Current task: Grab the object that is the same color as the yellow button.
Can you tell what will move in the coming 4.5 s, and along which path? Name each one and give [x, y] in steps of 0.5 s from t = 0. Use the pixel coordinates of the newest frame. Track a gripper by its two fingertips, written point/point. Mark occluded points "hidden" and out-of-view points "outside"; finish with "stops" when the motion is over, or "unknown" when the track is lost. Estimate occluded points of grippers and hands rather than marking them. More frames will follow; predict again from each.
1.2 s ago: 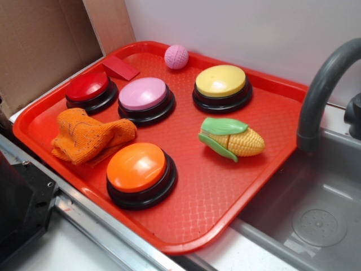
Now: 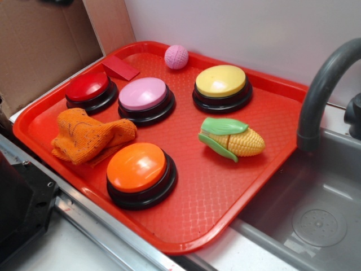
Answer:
yellow toy corn with green husk: [231, 139] [231, 139] [231, 139] [231, 139] [231, 139] [231, 139] [231, 139] [231, 139] [228, 139] [224, 139]
robot's right gripper: outside/[70, 2] outside outside/[187, 9] [140, 18]/[130, 46] [154, 22]/[146, 52] [220, 61]/[220, 92] [214, 102]/[213, 131] [226, 113]/[224, 142] [228, 134]/[228, 160] [216, 126]/[218, 151]

